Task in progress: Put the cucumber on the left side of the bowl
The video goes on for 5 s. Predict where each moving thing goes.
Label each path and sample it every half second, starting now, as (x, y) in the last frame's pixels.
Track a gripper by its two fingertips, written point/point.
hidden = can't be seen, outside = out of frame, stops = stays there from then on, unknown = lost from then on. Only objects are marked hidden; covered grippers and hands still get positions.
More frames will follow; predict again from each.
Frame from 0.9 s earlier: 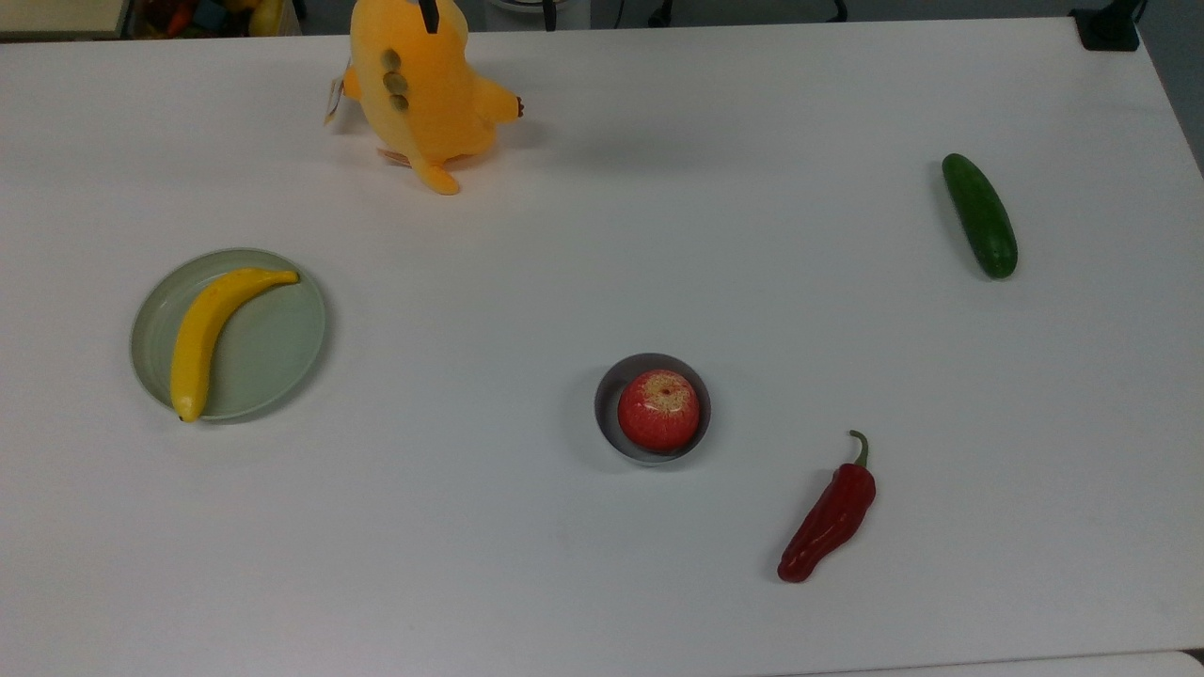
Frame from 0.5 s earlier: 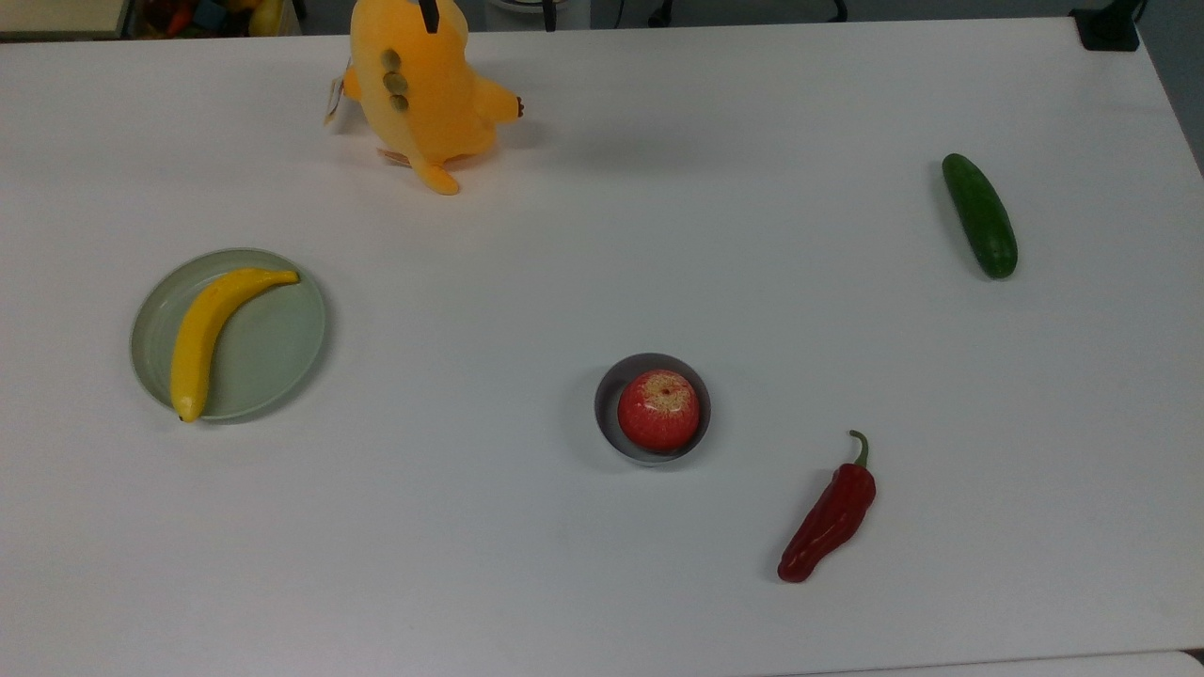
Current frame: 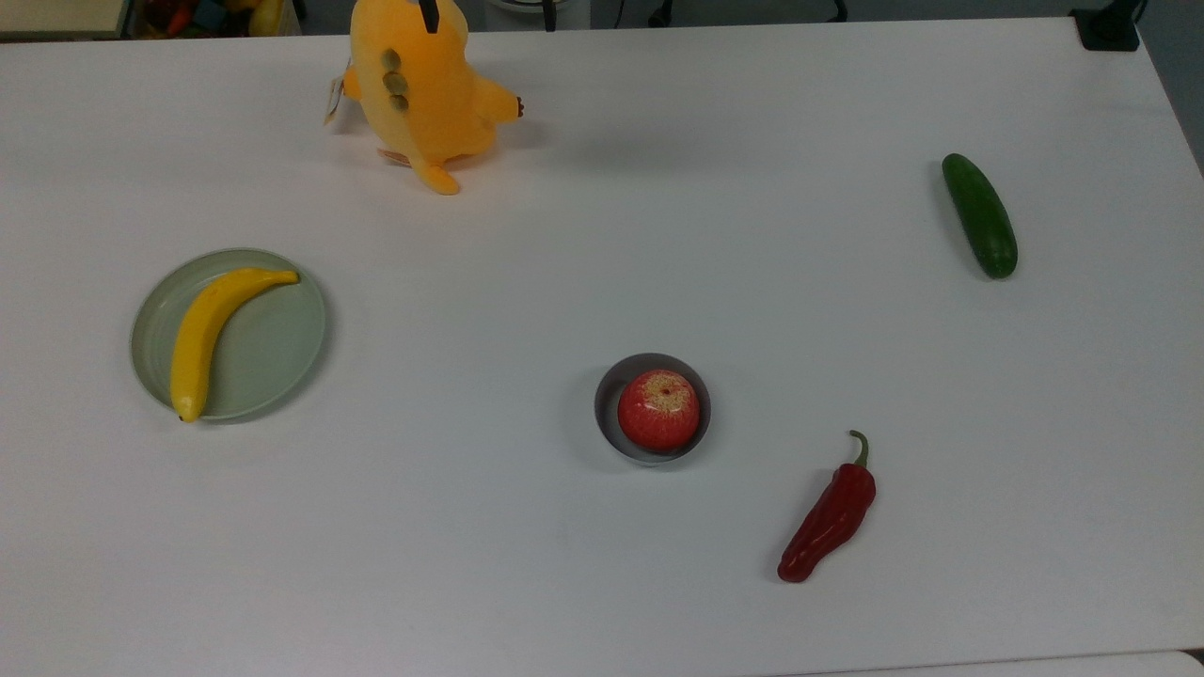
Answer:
gripper: (437, 26)/(544, 25) (438, 28)/(545, 26) (455, 37)/(558, 30) (633, 5)/outside outside (921, 36)/(1006, 10) (965, 125)/(1041, 106) (963, 173)/(1037, 160) (944, 197)/(1015, 188) (940, 206)/(992, 201) (945, 212)/(983, 208)

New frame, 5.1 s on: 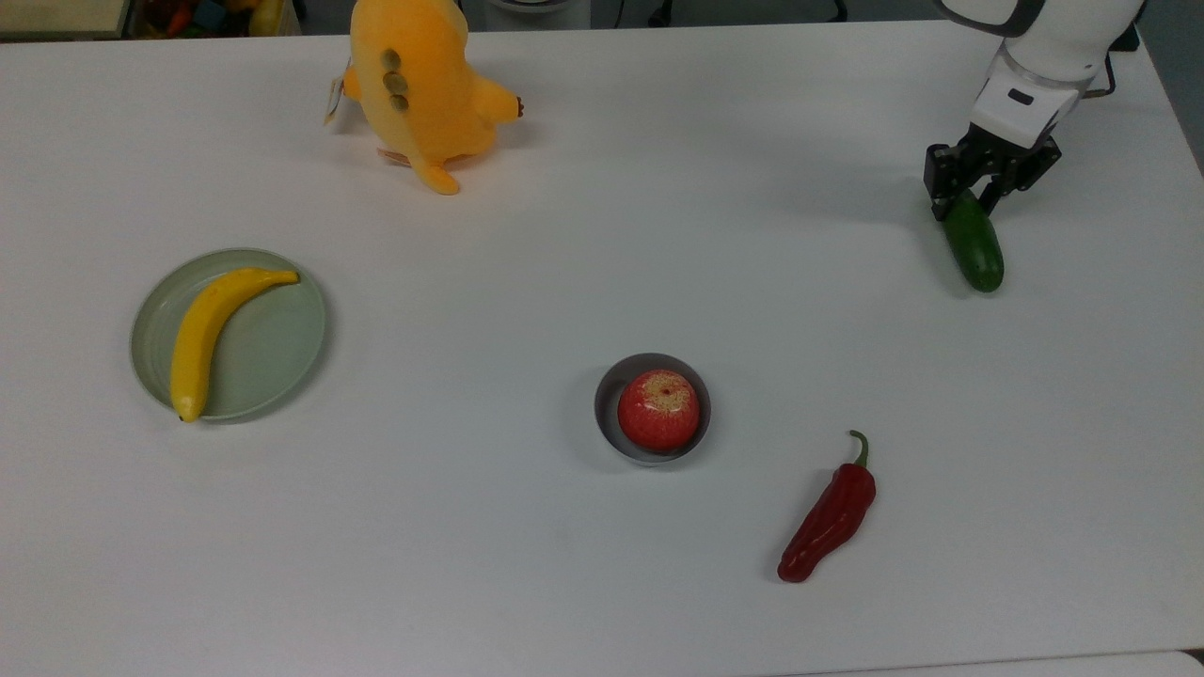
green cucumber: (967, 229) (934, 273) (839, 341) (787, 371) (789, 395) (794, 412) stops
gripper: (944, 214)/(982, 211) (915, 248)/(960, 247) (814, 321)/(862, 321) (763, 351)/(812, 352) (764, 384)/(810, 384) (771, 395)/(817, 395) (756, 392)/(829, 393) (762, 381)/(851, 384) (731, 291)/(830, 300) (638, 17)/(745, 37) outside

